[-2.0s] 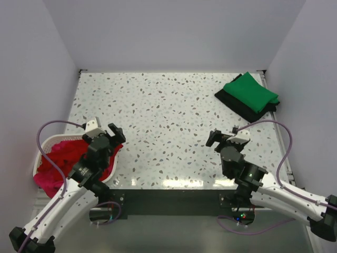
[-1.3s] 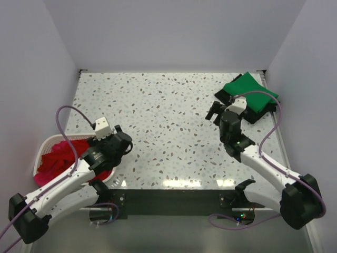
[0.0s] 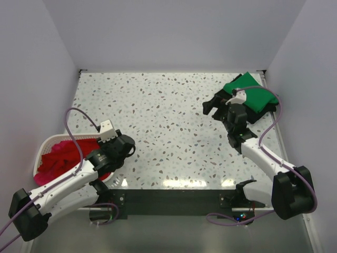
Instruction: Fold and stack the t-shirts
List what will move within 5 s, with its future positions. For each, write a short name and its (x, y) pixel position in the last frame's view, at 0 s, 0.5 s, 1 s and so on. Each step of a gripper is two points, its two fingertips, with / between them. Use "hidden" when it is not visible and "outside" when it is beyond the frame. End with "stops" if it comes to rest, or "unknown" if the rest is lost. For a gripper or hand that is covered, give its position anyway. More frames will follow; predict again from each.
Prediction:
red t-shirt: (77, 160) (77, 160) (78, 158) (108, 147) (142, 136) (175, 125) stops
robot's left gripper: (110, 144)/(120, 140) (115, 143)/(115, 143) (106, 132)/(106, 132) (104, 102)/(104, 102) (139, 64)/(139, 64) (163, 88)/(179, 93) (140, 126)/(156, 128) (134, 142)/(147, 142) (137, 148)/(147, 148) (139, 150)/(146, 150) (144, 145)/(144, 145)
robot's right gripper: (204, 103)/(219, 107) (204, 103)/(219, 107) (203, 104)/(218, 108) (200, 102)/(215, 107) (204, 100)/(219, 105) (208, 99)/(223, 103) (197, 108)/(210, 111) (192, 110)/(204, 113) (191, 111)/(204, 113) (192, 110)/(204, 112) (195, 111)/(208, 114)

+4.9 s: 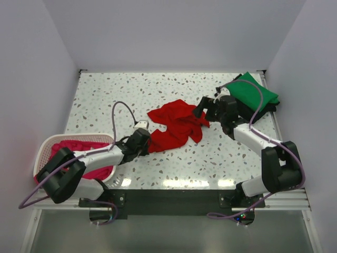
red t-shirt: (176, 125) (174, 119) (172, 120) (170, 119) (176, 110) (172, 107) (177, 106) (177, 105) (158, 105) (177, 115) (186, 118)
robot's left gripper: (145, 148)/(145, 148) (136, 110)/(136, 110) (132, 110)/(132, 110) (129, 105)/(129, 105) (110, 76)/(110, 76) (87, 76)/(87, 76) (88, 74)/(88, 74) (77, 55)/(77, 55) (100, 14)/(100, 14) (138, 76)/(152, 77) (150, 108)/(164, 109)
robot's right gripper: (193, 111)/(206, 113) (197, 119)/(208, 122) (196, 123)/(205, 125) (199, 122)/(199, 122) (237, 88)/(237, 88) (268, 82)/(269, 82) (284, 78)/(284, 78) (281, 87)/(281, 87) (255, 89)/(255, 89) (237, 104)/(237, 104) (228, 112)/(228, 112)

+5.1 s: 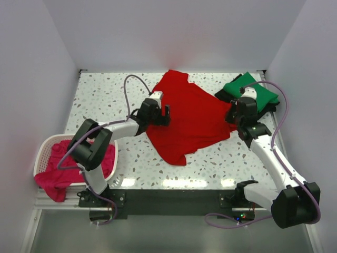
red t-shirt: (186, 118) (186, 117) (177, 111) (174, 109) (174, 109) (174, 109) (174, 109) (174, 108) (175, 103) (169, 102) (167, 108)
robot's left gripper: (156, 117)/(170, 119) (156, 119)/(170, 120) (144, 102)/(157, 100) (137, 102)/(151, 102) (140, 141)/(154, 143) (143, 149)/(155, 150) (146, 145)/(156, 144) (147, 140)/(148, 140) (130, 114)/(130, 114) (110, 101)/(110, 101) (114, 104)/(114, 104)
robot's right gripper: (228, 113)/(228, 113) (228, 112)/(228, 112) (223, 114)/(223, 114) (219, 115)/(219, 115) (216, 114)/(216, 114) (216, 112)/(216, 113) (216, 113)/(216, 113) (216, 112)/(216, 112) (216, 113)/(216, 113) (222, 119)/(223, 119) (212, 144)/(217, 145)

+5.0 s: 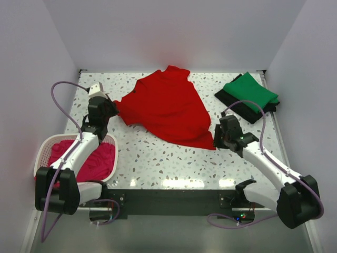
red t-shirt: (167, 108) (167, 108) (167, 108) (167, 108) (167, 100) (150, 101) (164, 112) (161, 75) (162, 101) (162, 133) (180, 129)
robot's left gripper: (114, 104)/(114, 104) (115, 104)/(115, 104) (115, 103)/(115, 103) (115, 103)/(115, 103) (92, 72)/(92, 72) (68, 42)/(68, 42) (107, 43)/(107, 43) (84, 34)/(84, 34) (25, 27)/(25, 27) (120, 42)/(123, 43) (133, 81)/(148, 81)
robot's right gripper: (213, 143)/(218, 143) (211, 147)/(216, 148) (211, 147)/(215, 148) (213, 143)/(213, 143) (229, 95)/(229, 95) (245, 73)/(245, 73) (233, 67)/(233, 67) (260, 62)/(260, 62) (321, 64)/(321, 64) (252, 82)/(252, 82) (232, 89)/(250, 93)

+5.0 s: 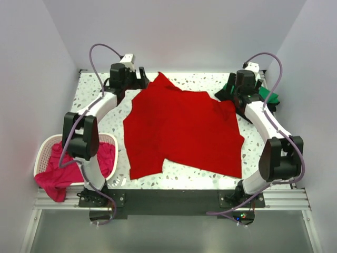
red t-shirt: (180, 129) (180, 129) (180, 129) (180, 124) (180, 118) (180, 116) (180, 116) (179, 114) (179, 110) stops
robot's left gripper: (133, 81)/(148, 81) (132, 107)/(147, 106) (136, 110)/(149, 109) (138, 100)/(151, 98) (139, 93)/(152, 90) (135, 97)/(149, 95) (133, 112)/(148, 111) (135, 103)/(149, 102) (137, 95)/(151, 94) (131, 102)/(147, 102) (124, 128)/(136, 127)
robot's right gripper: (232, 89)/(250, 93) (209, 113)/(225, 117) (201, 122)/(216, 125) (199, 112)/(214, 116) (199, 106)/(213, 110) (187, 112)/(202, 114) (183, 124)/(198, 125) (183, 116)/(197, 117) (185, 106)/(199, 108) (184, 108)/(198, 110) (184, 111)/(198, 112)

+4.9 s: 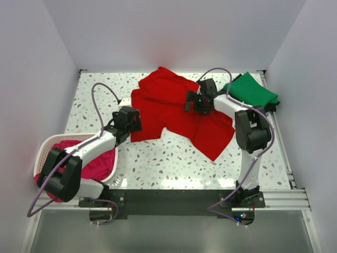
robot's left gripper: (124, 125)/(138, 124) (126, 134)/(135, 133) (129, 139)/(135, 138) (133, 138)/(133, 138) (137, 123)/(137, 123) (135, 118)/(135, 118) (136, 117)/(136, 117) (136, 117)/(136, 117) (131, 120)/(131, 120) (124, 122)/(124, 122) (122, 127)/(122, 127)
robot's right gripper: (184, 111)/(198, 113) (185, 111)/(198, 113) (185, 111)/(199, 113) (186, 111)/(200, 113) (192, 116)/(206, 117) (208, 146)/(220, 148) (206, 156)/(217, 158) (210, 159)/(214, 159) (214, 163)/(214, 163) (211, 169)/(211, 169) (209, 167)/(209, 167)

